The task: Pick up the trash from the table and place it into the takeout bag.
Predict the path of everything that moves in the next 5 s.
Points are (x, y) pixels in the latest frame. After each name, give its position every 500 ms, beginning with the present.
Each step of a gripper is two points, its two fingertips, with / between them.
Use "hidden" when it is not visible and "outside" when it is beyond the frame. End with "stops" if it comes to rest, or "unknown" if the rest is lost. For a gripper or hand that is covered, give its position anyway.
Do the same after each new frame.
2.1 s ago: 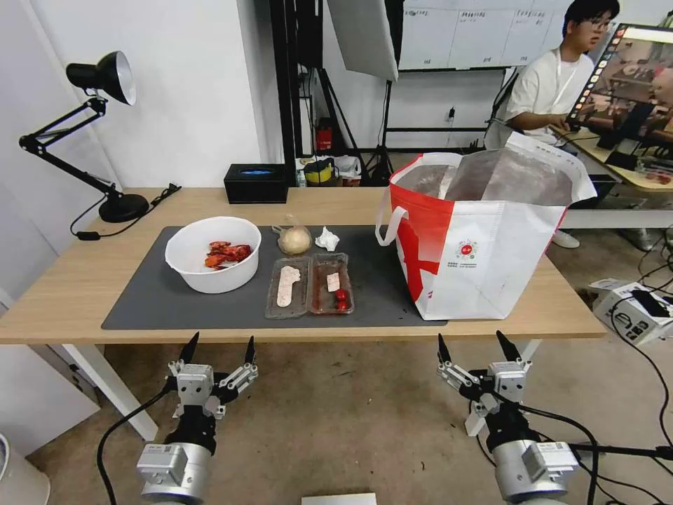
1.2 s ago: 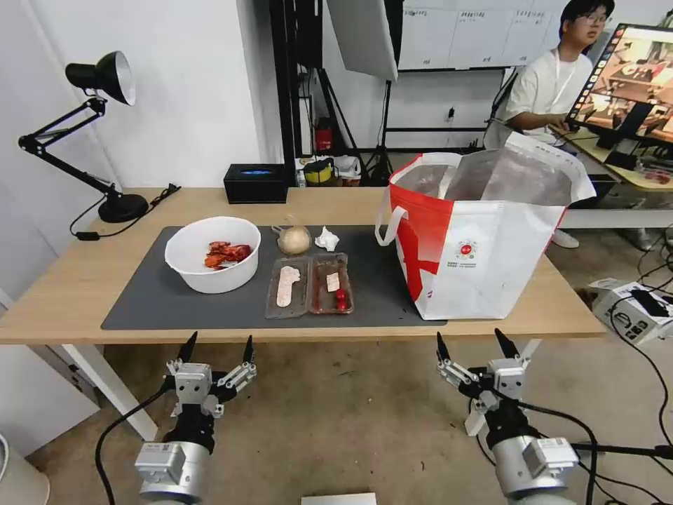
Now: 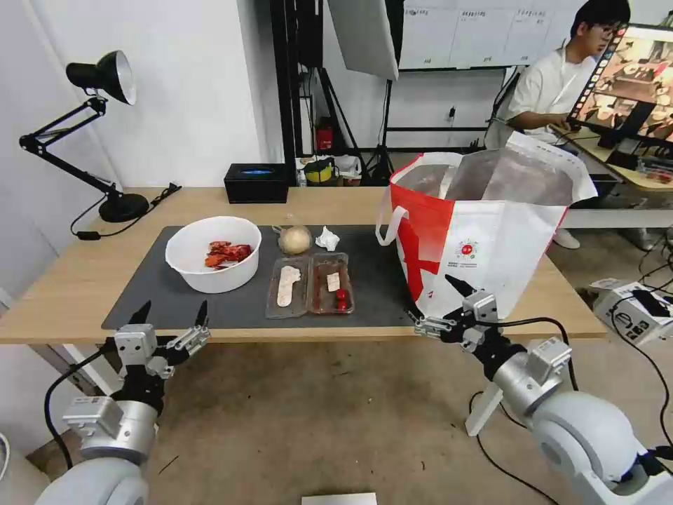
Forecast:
robot's left gripper: (151, 308)/(209, 306) (204, 318)/(248, 308) (263, 327)/(290, 300) (282, 321)/(307, 294) (294, 325)/(319, 298) (302, 324)/(327, 298) (299, 323)/(324, 296) (302, 321)/(325, 293) (298, 318)/(321, 290) (295, 314)/(317, 285) (289, 302)/(308, 272)
robot's right gripper: (447, 280)/(403, 300) (445, 282)/(401, 301) (442, 290)/(399, 309) (441, 294)/(399, 314) (444, 298)/(401, 316) (445, 300)/(403, 318) (446, 302)/(403, 320) (445, 304)/(403, 321) (442, 307)/(400, 324) stops

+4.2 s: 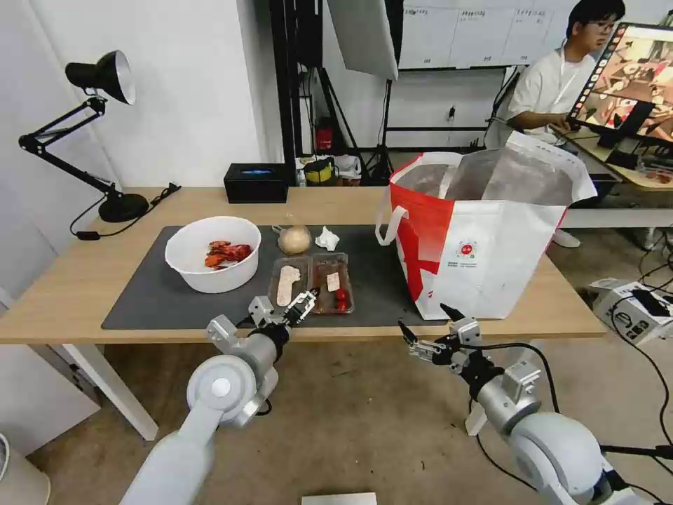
clear plastic clamshell food box: (311, 284) (314, 283) (317, 282) (320, 281) (324, 281) (329, 282) stops
robot's left gripper: (297, 316)/(320, 288) (293, 311)/(315, 282) (288, 297)/(308, 267) (291, 287)/(309, 256) (302, 280)/(321, 250) (318, 285)/(340, 257) (311, 269)/(347, 262) (316, 266)/(335, 276) (326, 284)/(326, 284) (332, 287)/(332, 287) (333, 287)/(333, 287)
robot's right gripper: (443, 307)/(401, 324) (442, 308)/(400, 325) (441, 308)/(399, 325) (442, 307)/(400, 325) (448, 306)/(405, 324) (449, 302)/(405, 320) (448, 301)/(404, 315) (432, 292)/(395, 292) (408, 279)/(377, 271) (383, 271)/(355, 254) (367, 276)/(339, 259)

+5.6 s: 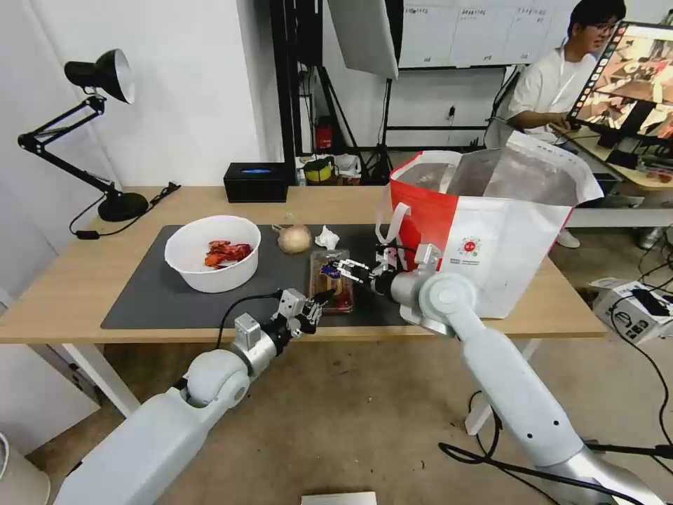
clear plastic clamshell food box: (331, 282) (331, 282) (331, 282) (329, 282) (327, 282) (327, 283) (328, 284) (326, 281) (332, 231) (367, 156) (471, 123)
robot's left gripper: (334, 291)/(334, 291) (335, 292)/(335, 292) (335, 292)/(335, 292) (336, 291)/(336, 291) (336, 291)/(336, 291) (331, 287)/(331, 287) (317, 284)/(317, 284) (283, 285)/(283, 286) (255, 290)/(267, 295) (234, 290)/(268, 304) (233, 287)/(272, 302)
robot's right gripper: (359, 279)/(329, 264) (349, 279)/(319, 266) (343, 279)/(312, 267) (338, 279)/(307, 266) (337, 282)/(312, 272) (332, 284)/(325, 282) (330, 282)/(330, 282) (330, 276)/(330, 276) (318, 226)/(318, 226) (385, 128)/(385, 128) (497, 109)/(497, 109)

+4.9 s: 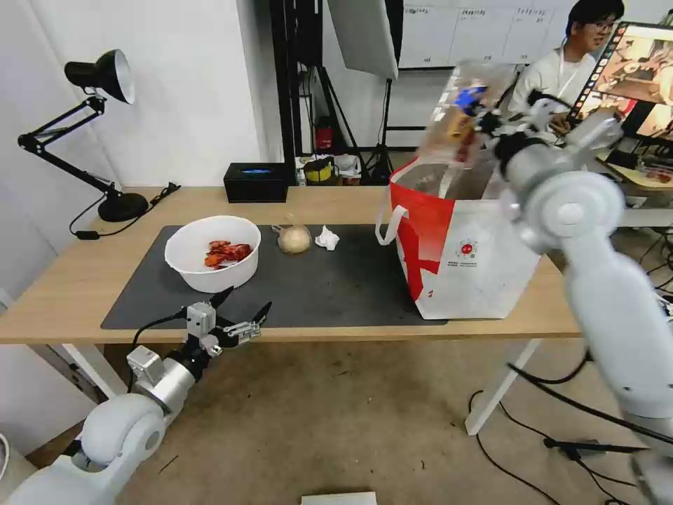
clear plastic clamshell food box: (465, 116) (494, 151) (487, 166) (480, 180) (473, 194) (472, 199) (471, 204) stops
robot's left gripper: (231, 289)/(271, 305) (236, 286)/(276, 302) (240, 287)/(279, 304) (241, 286)/(279, 303) (237, 284)/(277, 301) (229, 279)/(269, 295) (215, 281)/(256, 296) (189, 301)/(234, 311) (175, 323)/(221, 331) (171, 335)/(217, 342) (170, 337)/(216, 345)
robot's right gripper: (474, 105)/(474, 105) (503, 145)/(502, 145) (502, 161)/(501, 160) (509, 183)/(490, 170) (510, 180)/(476, 156) (483, 153)/(450, 133) (423, 202)/(385, 214) (422, 263)/(381, 277) (432, 299)/(391, 310) (430, 319)/(390, 329) (421, 323)/(381, 334)

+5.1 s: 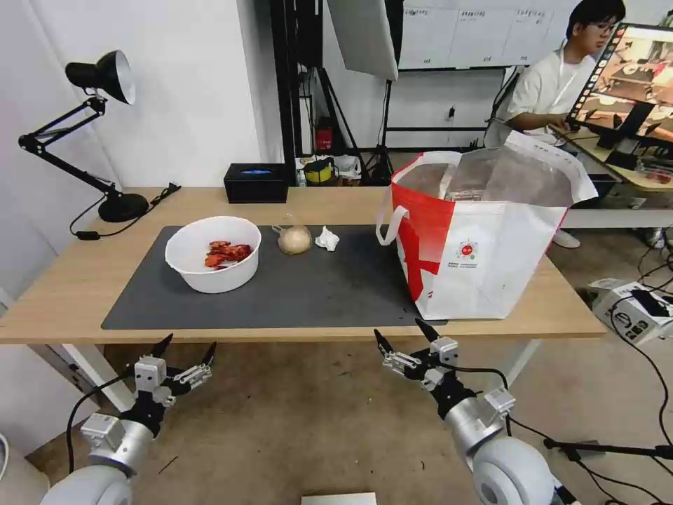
robot's right gripper: (418, 323)/(377, 333) (366, 286)/(327, 302) (355, 249)/(314, 258) (350, 229)/(310, 232) (344, 228)/(305, 229) (352, 220)/(314, 221) (351, 224)/(315, 228) (351, 226)/(316, 231) (354, 229)/(319, 235) (353, 234)/(320, 242) (353, 233)/(321, 243)

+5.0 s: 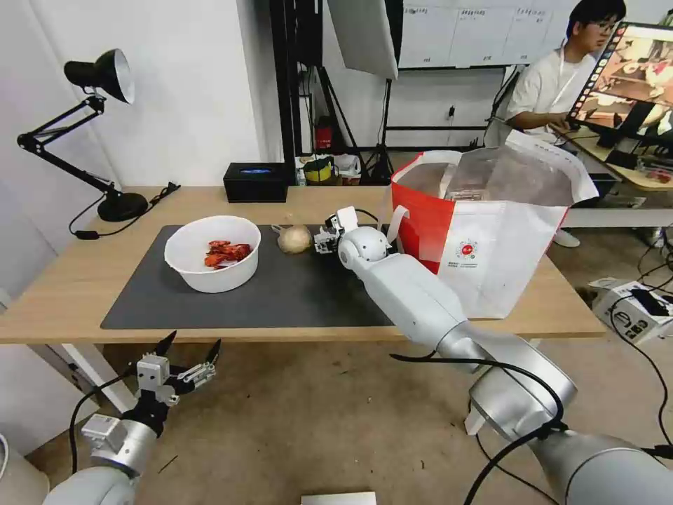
crumpled white tissue: (327, 239) (327, 239) (328, 238) (331, 235) (333, 231) (341, 222) (344, 211) (344, 199) (352, 190) (361, 180) (376, 161)
robot's right gripper: (353, 233)/(321, 243) (352, 231)/(319, 241) (346, 233)/(323, 240) (337, 237)/(331, 239) (334, 238)/(334, 238) (347, 224)/(347, 224) (344, 214)/(344, 214) (341, 203)/(340, 203) (350, 195)/(350, 195) (364, 184)/(364, 184) (379, 165)/(379, 165)

